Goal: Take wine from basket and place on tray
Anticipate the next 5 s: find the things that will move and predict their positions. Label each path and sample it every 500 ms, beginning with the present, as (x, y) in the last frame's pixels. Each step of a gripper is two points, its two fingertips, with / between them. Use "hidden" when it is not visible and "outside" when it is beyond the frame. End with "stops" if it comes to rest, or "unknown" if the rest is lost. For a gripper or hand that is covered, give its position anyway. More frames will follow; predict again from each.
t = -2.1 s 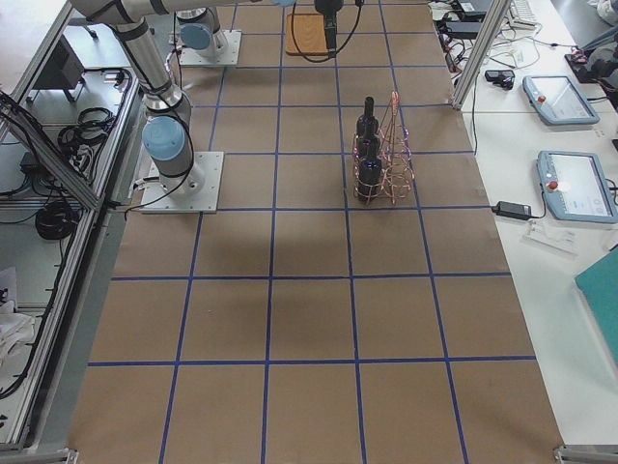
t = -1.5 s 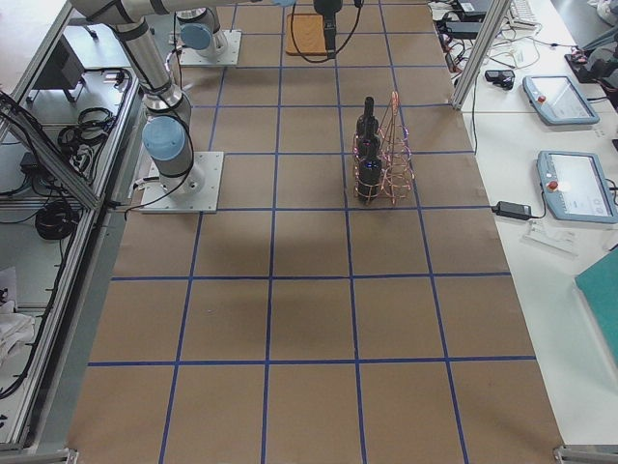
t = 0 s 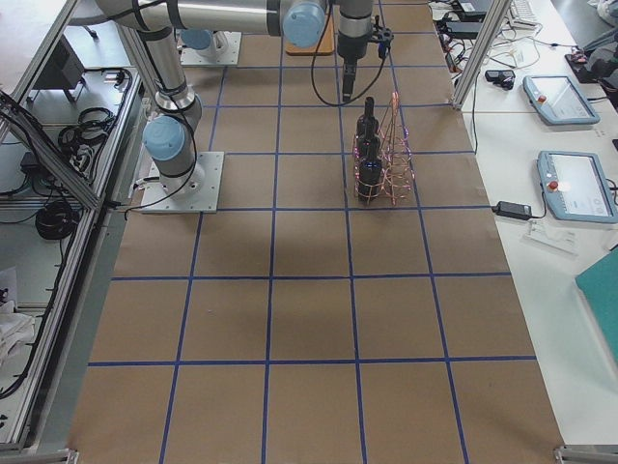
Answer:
dark wine bottle: (368, 151) (368, 151) (368, 150) (371, 130) (347, 115) (326, 99) (327, 81) (328, 63) (322, 62) (311, 61) (301, 58)
robot's right gripper: (349, 82)/(347, 102) (366, 113)/(365, 131) (369, 121)/(369, 134) (374, 107)/(373, 114) (351, 72)/(351, 80) (325, 69)/(324, 75) (330, 49)/(328, 54) (327, 36)/(324, 41) (324, 35)/(321, 40) (310, 34)/(307, 39) (299, 30)/(296, 34)

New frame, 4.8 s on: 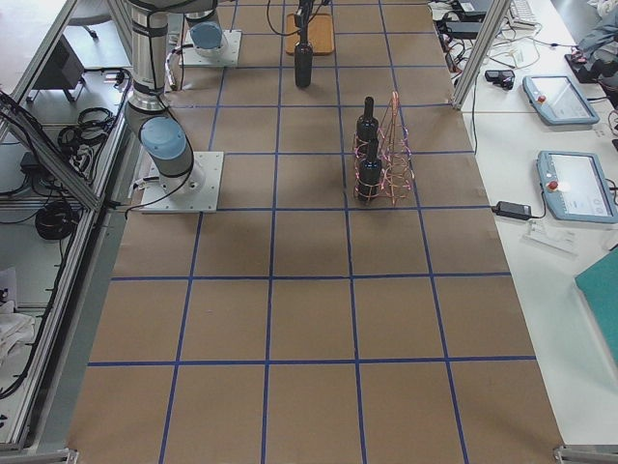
robot's left gripper: outside outside outside outside outside outside outside/(303, 9) (298, 16)/(294, 27) (298, 18)/(293, 30) (295, 24)/(291, 35) (294, 28)/(291, 37)
robot's right gripper: (303, 33)/(300, 37) (296, 27)/(293, 31) (294, 26)/(291, 30) (296, 23)/(289, 31) (307, 15)/(297, 28) (321, 15)/(316, 32) (326, 26)/(326, 44) (329, 27)/(330, 45) stops

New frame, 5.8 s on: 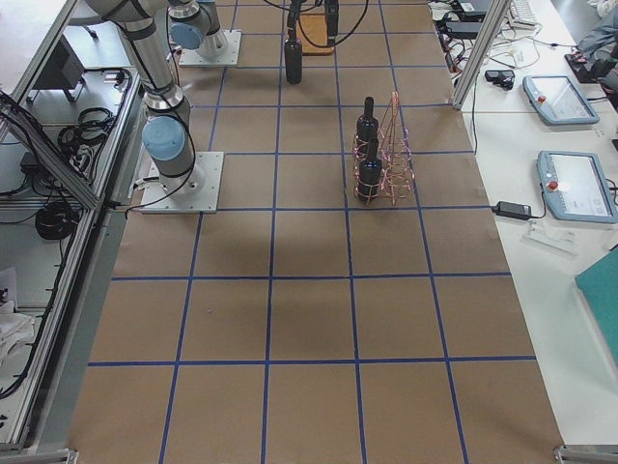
dark wine bottle: (294, 56) (308, 37) (318, 21) (315, 11) (313, 5) (312, 9) (311, 11) stops
robot's left gripper: (292, 31)/(291, 36) (302, 18)/(301, 23) outside outside outside outside outside outside outside outside outside

